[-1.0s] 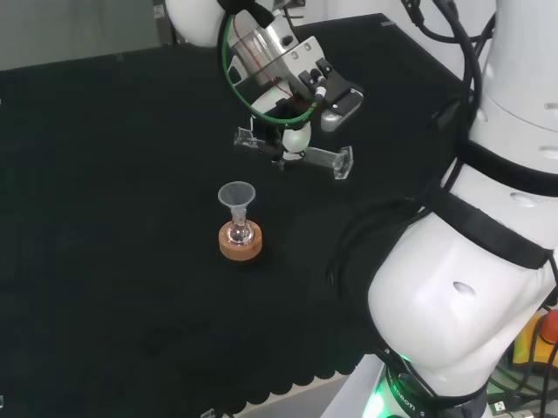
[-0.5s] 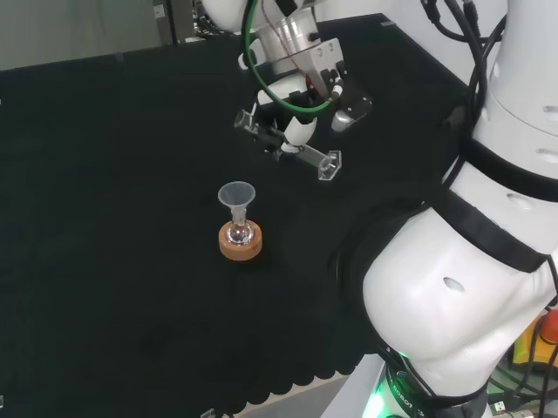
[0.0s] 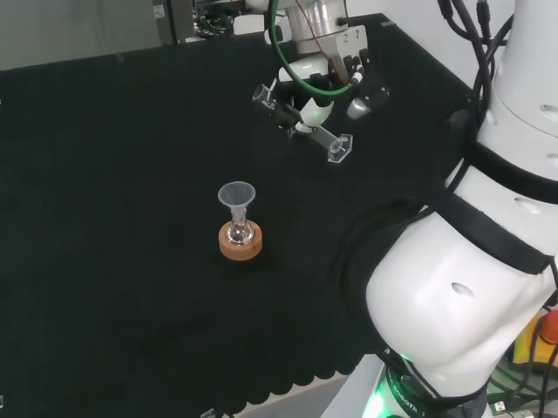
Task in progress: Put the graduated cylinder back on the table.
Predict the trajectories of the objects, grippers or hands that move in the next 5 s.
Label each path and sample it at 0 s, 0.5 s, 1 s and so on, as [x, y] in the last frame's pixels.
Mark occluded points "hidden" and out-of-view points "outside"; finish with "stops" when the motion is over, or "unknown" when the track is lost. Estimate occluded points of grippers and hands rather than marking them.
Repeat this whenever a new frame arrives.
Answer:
clear glass graduated cylinder: [302, 123] [284, 125] [274, 118] [274, 122] [275, 127] [274, 131] [271, 135] [270, 138] [270, 140] stops
robot's hand: [295, 128] [274, 129] [267, 121] [264, 119] [267, 127] [265, 132] [261, 134] [260, 138] stops

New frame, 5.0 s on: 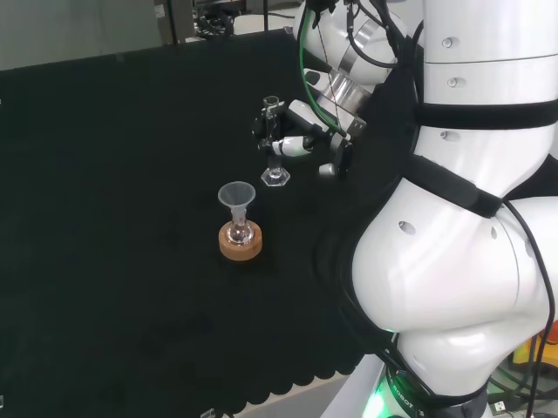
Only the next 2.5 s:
robot's hand: [260, 140] [263, 136] [266, 132] [262, 121] [270, 97] [285, 67]

